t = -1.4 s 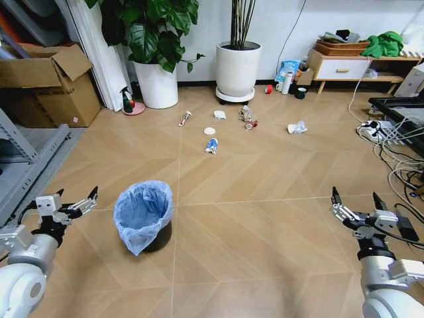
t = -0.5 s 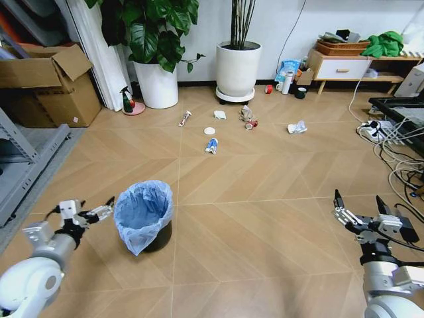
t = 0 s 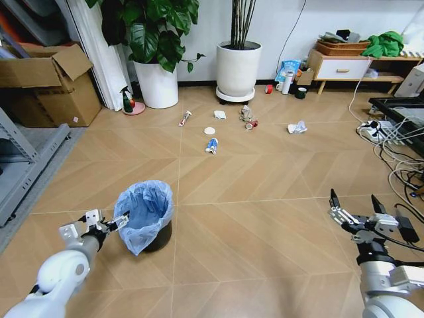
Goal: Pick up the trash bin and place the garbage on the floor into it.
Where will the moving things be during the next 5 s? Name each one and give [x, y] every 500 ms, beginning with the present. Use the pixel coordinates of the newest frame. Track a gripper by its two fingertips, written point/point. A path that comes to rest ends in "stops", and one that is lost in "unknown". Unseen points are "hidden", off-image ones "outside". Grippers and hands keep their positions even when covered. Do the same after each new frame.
trash bin with blue liner: [144, 217] [143, 219] [143, 220] [142, 222] [130, 214] [128, 214] [129, 214] [130, 215] [131, 217] stops
crushed blue and white cup: [211, 146] [211, 146] [211, 146] [211, 146] [211, 146] [212, 150] [212, 156] [213, 165] [214, 177] [216, 194] [217, 218]
round white lid: [209, 131] [209, 131] [209, 131] [209, 131] [209, 131] [209, 134] [210, 139] [210, 147] [211, 156] [213, 169] [214, 187]
long narrow wrapper: [185, 119] [185, 119] [185, 119] [185, 119] [185, 119] [184, 121] [184, 126] [183, 132] [182, 140] [182, 150] [181, 165]
robot's left gripper: [106, 219]/[128, 213] [112, 214]/[129, 208] [118, 216]/[124, 214] [117, 216]/[117, 216] [101, 208]/[101, 208] [98, 210]/[98, 210] [99, 209]/[99, 209] [99, 210]/[100, 210] [100, 211]/[100, 210] [102, 214]/[103, 214] [103, 214]/[103, 214]
robot's right gripper: [370, 196]/[335, 192] [376, 199]/[340, 195] [375, 199]/[339, 195] [371, 199]/[335, 195] [364, 204]/[330, 199] [357, 205]/[324, 200] [357, 203]/[324, 199] [356, 203]/[323, 199] [356, 203]/[323, 199] [354, 204]/[321, 200] [352, 203]/[319, 200]

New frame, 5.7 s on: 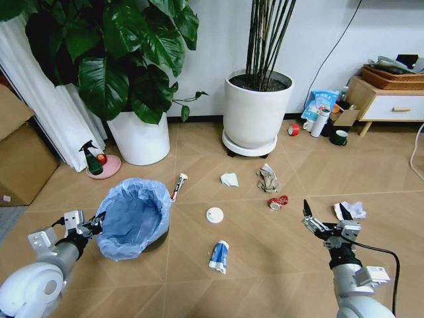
trash bin with blue liner: [134, 219] [131, 222] [127, 225] [126, 223] [126, 225] [125, 225] [125, 224] [125, 224] [126, 223] [131, 223] [145, 223]
crushed blue and white cup: [219, 256] [219, 256] [219, 256] [219, 256] [219, 256] [219, 256] [219, 256] [219, 256] [220, 253] [228, 222] [204, 183]
robot's left gripper: [104, 214]/[104, 214] [103, 215]/[103, 215] [97, 219]/[97, 219] [97, 217]/[97, 217] [96, 220]/[96, 220] [95, 220]/[95, 220] [95, 219]/[95, 219] [95, 218]/[95, 218] [96, 218]/[96, 218] [104, 215]/[104, 215] [123, 216]/[123, 216]
robot's right gripper: [339, 204]/[308, 202] [317, 201]/[290, 198] [255, 229]/[234, 227] [250, 241]/[230, 239] [239, 245]/[220, 244] [233, 246]/[214, 246] [227, 251]/[212, 251] [222, 251]/[217, 251] [221, 252]/[221, 252] [235, 213]/[235, 213] [217, 174]/[217, 174]

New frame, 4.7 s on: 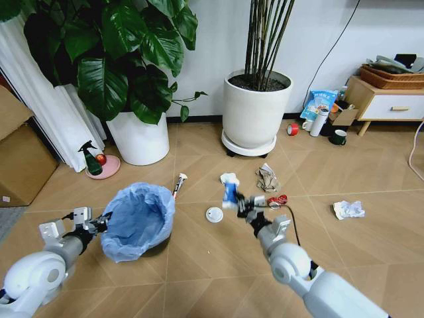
trash bin with blue liner: [138, 222] [149, 224] [150, 224] [144, 221] [137, 216] stops
crushed blue and white cup: [230, 191] [187, 177] [159, 186] [152, 218] [148, 229] stops
robot's left gripper: [112, 214]/[112, 214] [127, 216]/[127, 216] [125, 213]/[125, 213] [121, 211]/[121, 211] [109, 208]/[109, 208] [109, 206]/[109, 206] [110, 206]/[110, 206] stops
robot's right gripper: [234, 190]/[234, 190] [204, 170]/[204, 170] [155, 181]/[155, 181] [158, 187]/[147, 194] [207, 160]/[186, 164] [246, 200]/[226, 203] [237, 213]/[219, 217] [232, 208]/[214, 213] [227, 209]/[210, 214] stops

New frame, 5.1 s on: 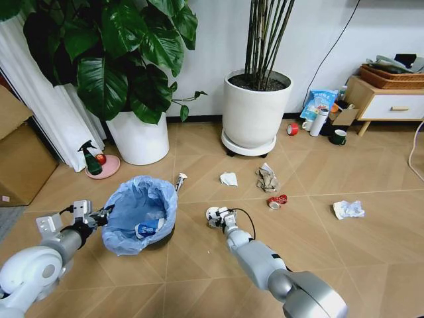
trash bin with blue liner: [140, 215] [140, 215] [140, 215] [140, 215] [140, 216] [140, 217] [139, 217] [138, 218] [136, 221] stops
crushed blue and white cup: [150, 229] [150, 229] [150, 229] [150, 229] [150, 229] [150, 229] [149, 230] [147, 232] [145, 235] stops
round white lid: [215, 215] [215, 215] [214, 215] [215, 215] [213, 217] [209, 220] [209, 218] [209, 204] [209, 186] [190, 161] [154, 165]
robot's left gripper: [113, 207]/[113, 207] [113, 207]/[113, 207] [113, 207]/[114, 207] [114, 208]/[114, 208] [114, 208]/[114, 208] [114, 209]/[114, 209] [112, 209]/[113, 209] [112, 209]/[112, 209] [111, 212]/[111, 212] [110, 216]/[110, 216] [112, 212]/[112, 212]
robot's right gripper: [227, 209]/[211, 215] [228, 209]/[212, 215] [227, 210]/[211, 216] [222, 214]/[212, 218] [219, 219]/[217, 220] [215, 222]/[215, 222] [212, 217]/[212, 217] [213, 206]/[213, 207] [213, 183]/[213, 183] [196, 151]/[196, 151] [156, 157]/[156, 157]

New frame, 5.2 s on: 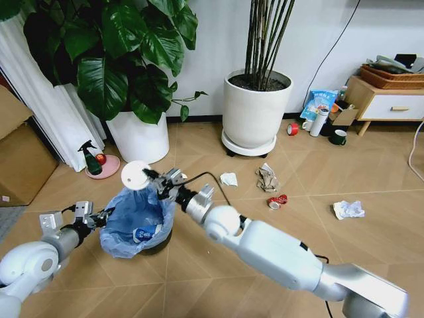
trash bin with blue liner: [137, 220] [138, 216] [134, 211] [131, 209] [131, 211] [123, 209] [112, 207] [109, 207] stops
crushed blue and white cup: [147, 233] [148, 231] [144, 225] [141, 223] [140, 225] [133, 222] [123, 221] [121, 221] stops
round white lid: [136, 176] [143, 223] hidden hidden hidden hidden hidden hidden hidden hidden hidden
long narrow wrapper: [178, 188] [178, 188] [178, 188] [178, 188] [178, 188] [177, 190] [177, 194] [176, 200] [179, 211] [192, 224] [198, 229]
robot's left gripper: [113, 209]/[113, 209] [114, 205]/[114, 205] [111, 204]/[111, 204] [101, 199]/[101, 199] [104, 203]/[104, 203] [96, 201]/[96, 201] [80, 200]/[80, 200] stops
robot's right gripper: [144, 172]/[143, 173] [141, 188]/[137, 192] [167, 167]/[151, 175] [276, 179]/[255, 181] [296, 213]/[274, 212] [296, 213]/[274, 212] [296, 211]/[274, 211] [289, 212]/[268, 213] [288, 211]/[267, 213] [284, 210]/[263, 212] [263, 208]/[244, 209]

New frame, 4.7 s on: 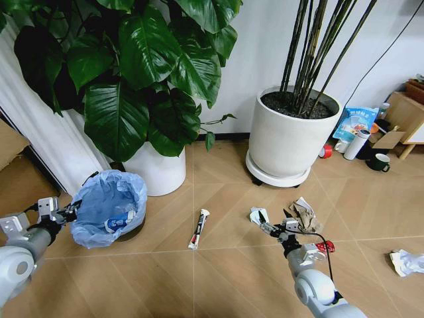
trash bin with blue liner: [109, 209] [109, 209] [110, 209] [110, 208] [111, 206] [112, 207] [112, 207] [117, 209] [124, 211] [131, 213] [136, 213]
crushed blue and white cup: [120, 222] [120, 222] [120, 222] [121, 222] [121, 220] [122, 220] [123, 221] [128, 223] [135, 225] [141, 228] [146, 227]
long narrow wrapper: [199, 229] [198, 229] [197, 228] [196, 228] [196, 228] [197, 228] [196, 228] [203, 212] [212, 192] [213, 171] [163, 161]
robot's left gripper: [80, 202]/[80, 202] [82, 202]/[82, 202] [81, 203]/[82, 203] [81, 199]/[81, 199] [82, 199]/[82, 199] [83, 199]/[83, 199] [83, 200]/[83, 200] [83, 200]/[83, 200] [98, 203]/[98, 203] [105, 202]/[105, 202] [112, 202]/[112, 202]
robot's right gripper: [281, 210]/[260, 212] [238, 208]/[220, 209] [213, 213]/[195, 216] [202, 215]/[184, 220] [207, 221]/[190, 227] [201, 230]/[191, 234] [197, 233]/[196, 234] [199, 227]/[198, 227] [216, 205]/[216, 205] [216, 178]/[216, 178] [169, 166]/[169, 166]

